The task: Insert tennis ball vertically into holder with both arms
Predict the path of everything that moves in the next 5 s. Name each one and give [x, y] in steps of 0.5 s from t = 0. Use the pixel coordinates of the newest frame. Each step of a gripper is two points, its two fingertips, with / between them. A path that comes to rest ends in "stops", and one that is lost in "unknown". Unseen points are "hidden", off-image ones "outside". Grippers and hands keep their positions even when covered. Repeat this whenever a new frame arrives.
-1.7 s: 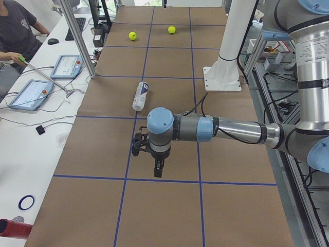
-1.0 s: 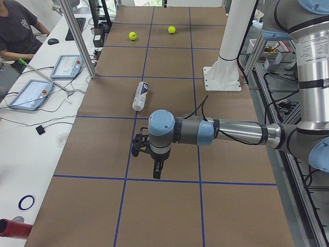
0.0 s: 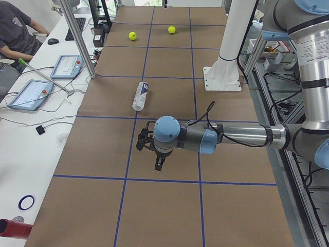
robot's left gripper: [159, 164]/[165, 147] [147, 138]/[156, 125] [140, 118]/[151, 108] [142, 95]/[153, 90] [143, 80]/[154, 78] [140, 75]/[151, 75] [137, 78]/[149, 79] [138, 80]/[150, 83] [138, 82]/[149, 85] stops

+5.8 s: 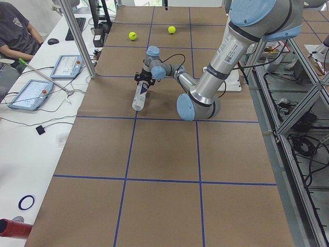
clear tennis ball can: [140, 96] [138, 86] [136, 74] [138, 64] [142, 62] [147, 59] [150, 59] [153, 60] stops
robot's left gripper: [138, 85]/[148, 88] [138, 79]/[147, 82] [133, 60]/[143, 62] [130, 47]/[139, 47] [132, 46]/[141, 44] [140, 49]/[148, 45] [146, 50]/[154, 46] [149, 52]/[157, 47] stops
robot's right gripper: [167, 11]/[166, 7] [167, 11]/[166, 7] [167, 11]/[166, 7] [166, 11]/[164, 8] [165, 13]/[162, 10] [164, 16]/[162, 13] [163, 20]/[162, 15] [166, 23]/[164, 19] [171, 27]/[169, 22] [173, 28]/[171, 24] [174, 30]/[171, 26]

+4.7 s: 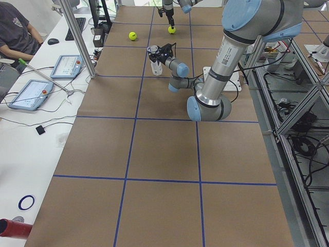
clear tennis ball can: [155, 60] [156, 61] [157, 62] [158, 63] [157, 62] [157, 62] [159, 63] [160, 63] stops
yellow tennis ball: [172, 30] [172, 30] [172, 30] [172, 30] [171, 30] [170, 30] [168, 31] [166, 32] [164, 36] [162, 40] [162, 42]
robot's left gripper: [149, 52]/[157, 47] [150, 53]/[158, 48] [151, 55]/[159, 50] [153, 54]/[161, 49] [152, 55]/[160, 50] [152, 54]/[160, 49] [155, 55]/[162, 50] [156, 56]/[163, 51] [156, 56]/[164, 52] stops
robot's right gripper: [173, 29]/[171, 25] [174, 31]/[171, 26] [174, 32]/[171, 27] [173, 32]/[172, 29] [173, 32]/[171, 29] [172, 33]/[170, 29] [171, 33]/[169, 30] [167, 34]/[166, 31] [163, 37]/[163, 35] [162, 42]/[163, 40] [162, 43]/[163, 41]

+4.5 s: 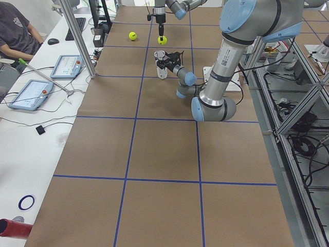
yellow tennis ball: [162, 40] [162, 42] [162, 43] [162, 45] [162, 47] [161, 49] [161, 50] [161, 54] [162, 63] [163, 72] [163, 74]
robot's right gripper: [162, 42]/[163, 40] [162, 43]/[163, 41] [161, 44]/[163, 43] [160, 48]/[162, 46] [160, 49]/[162, 48] [161, 50]/[163, 48] [159, 52]/[161, 50] [159, 52]/[162, 49] [159, 51]/[162, 48] [160, 49]/[163, 47] [159, 46]/[162, 44]

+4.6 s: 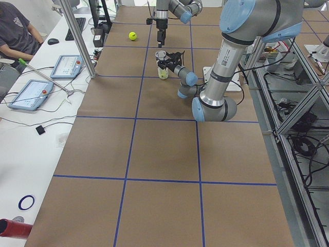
robot's right gripper: [161, 49]/[163, 46] [159, 46]/[162, 44] [154, 42]/[158, 39] [142, 31]/[145, 28] [136, 30]/[139, 25] [131, 34]/[134, 28] [132, 37]/[135, 31] [133, 39]/[136, 33] stops

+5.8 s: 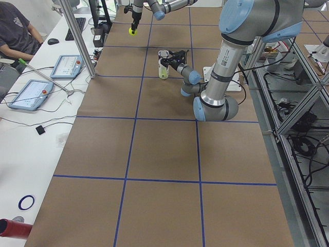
yellow tennis ball: [133, 31] [146, 37] [159, 42] [163, 45] [163, 47] [163, 55] [163, 64] [163, 67] stops
robot's left gripper: [160, 56]/[169, 52] [160, 56]/[169, 52] [160, 56]/[169, 51] [160, 56]/[169, 51] [160, 56]/[169, 52] [160, 56]/[169, 52] [160, 56]/[169, 52] [160, 56]/[169, 52] [160, 54]/[169, 49] [160, 51]/[170, 45] [146, 67]/[153, 58]
robot's right gripper: [134, 35]/[136, 31] [149, 34]/[152, 32] [161, 43]/[164, 41] [165, 47]/[167, 45] [165, 49]/[167, 47] [164, 50]/[166, 48] [164, 51]/[167, 49] [164, 51]/[168, 48] [161, 47]/[164, 44] [154, 41]/[158, 39] [150, 36]/[153, 32]

